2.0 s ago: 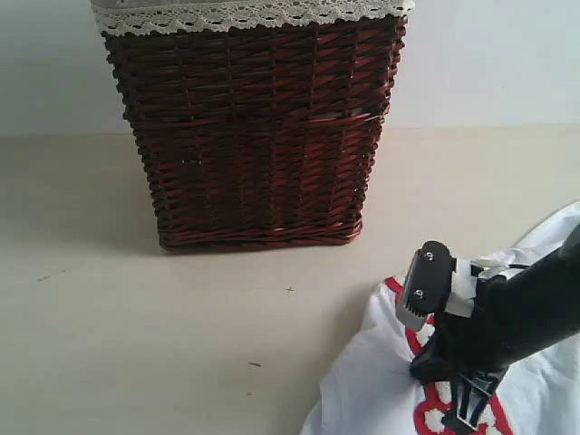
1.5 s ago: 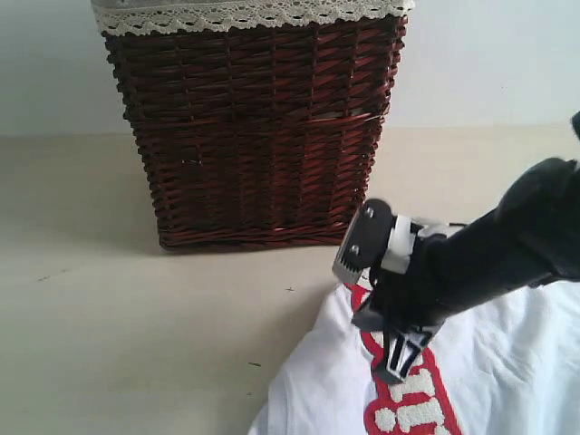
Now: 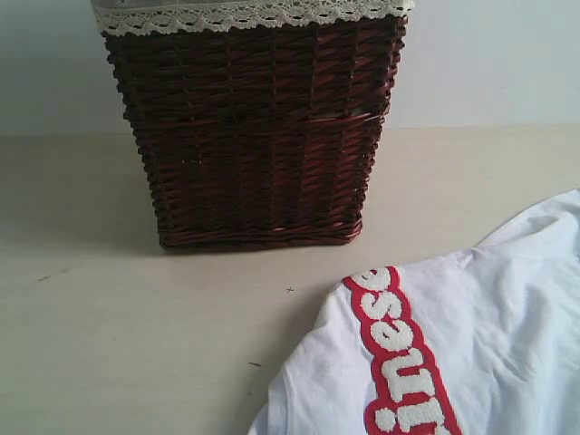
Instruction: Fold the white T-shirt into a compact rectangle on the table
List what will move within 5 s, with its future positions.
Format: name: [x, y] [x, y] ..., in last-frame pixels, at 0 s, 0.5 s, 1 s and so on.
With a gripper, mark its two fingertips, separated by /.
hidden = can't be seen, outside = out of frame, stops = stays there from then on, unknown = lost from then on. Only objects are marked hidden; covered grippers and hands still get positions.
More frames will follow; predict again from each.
robot's left gripper: outside outside outside outside outside outside [151, 246]/[151, 246] [211, 291]/[212, 291] [235, 357]/[240, 368] [291, 296]/[321, 328] [301, 348]/[328, 388]

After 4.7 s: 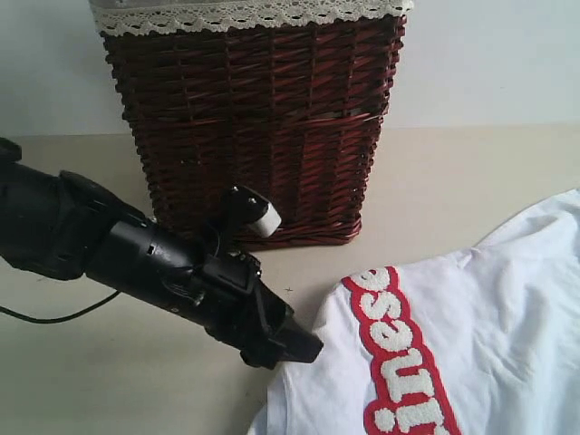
white T-shirt: [449, 353] [449, 353] [450, 345] [454, 345] [462, 361] stops
dark red wicker basket: [256, 118] [256, 118] [256, 118] [256, 118] [256, 118] [275, 103] [267, 102] [259, 100] [251, 99] stops
robot's left gripper: [291, 321]/[319, 354] [297, 350]/[323, 392] [308, 302]/[308, 303] outside [267, 250]/[285, 306] [297, 175]/[297, 176] [262, 137]/[262, 137] [258, 253]/[259, 253] [246, 380]/[259, 416] [266, 421]/outside outside

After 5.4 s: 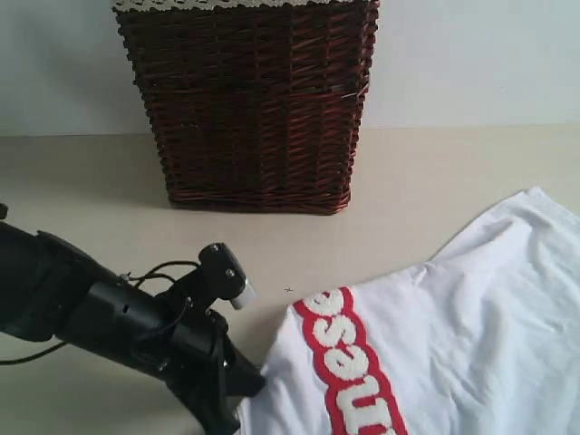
white T-shirt: [446, 346] [402, 334] [422, 340] [424, 344] [416, 337] [412, 337] [412, 337] [405, 336] [374, 332] [368, 332] [366, 331]
robot's left gripper: [260, 386]/[260, 387] [267, 242]/[268, 243] [265, 372]/[264, 374] [263, 407]/outside [263, 304]/[256, 364] [199, 314]/[194, 365] [200, 355]/[190, 403] [191, 358]/[190, 363] [175, 228]/[176, 231] [147, 264]/[148, 268] [128, 212]/[143, 247]

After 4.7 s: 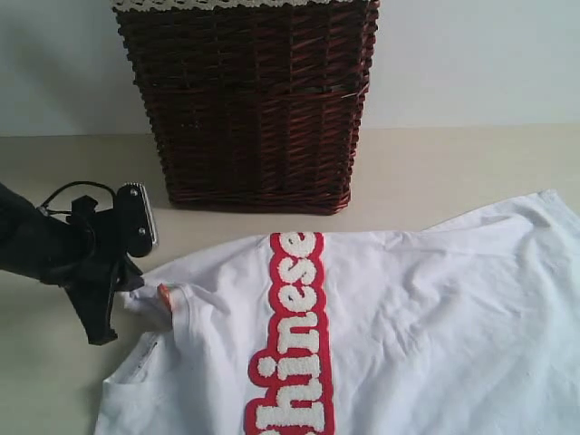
white T-shirt: [366, 332] [365, 331] [365, 331] [360, 326] [361, 335] [373, 359] stops
robot's left gripper: [139, 278]/[139, 282] [149, 199]/[171, 244] [235, 218]/[244, 263] [233, 224]/[233, 226] [194, 369]/[193, 372] [216, 284]/[211, 343] [251, 305]/[249, 351] [215, 256]/[216, 256] [260, 300]/[268, 331] [261, 301]/[264, 309] [243, 261]/[245, 265]

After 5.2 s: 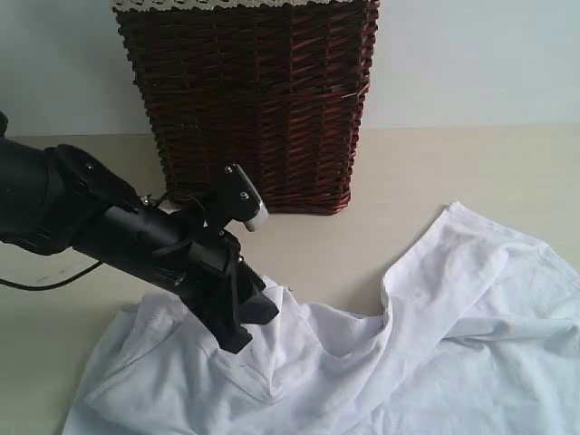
white T-shirt: [373, 359] [368, 355] [363, 351] [355, 343] [346, 331] [343, 324] stops
robot's left gripper: [260, 289]/[274, 317] [259, 310]/[275, 335] [261, 318]/[263, 322] [221, 202]/[224, 205] [202, 194]/[205, 197] [197, 166]/[220, 186] [169, 149]/[220, 186] [162, 277]/[173, 292] [135, 415]/[135, 415] outside [134, 403]/[134, 404]

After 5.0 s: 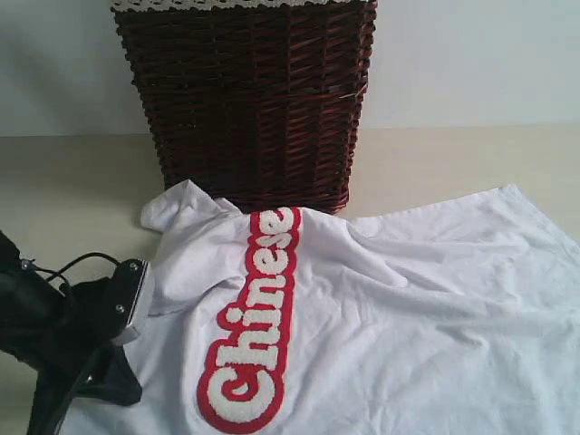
white T-shirt: [339, 324] [334, 329] [325, 334] [314, 339] [310, 341] stops
dark red wicker basket: [248, 99] [248, 99] [248, 99] [248, 99] [248, 99] [248, 99] [246, 100] [235, 103] [226, 106] stops
robot's left gripper: [134, 403]/[134, 404] outside [130, 399]/[130, 400] outside outside [152, 222]/[152, 223] [170, 219]/[170, 219] [174, 218]/[175, 218] [156, 199]/[157, 199] [183, 218]/[184, 218] [229, 235]/[229, 235]

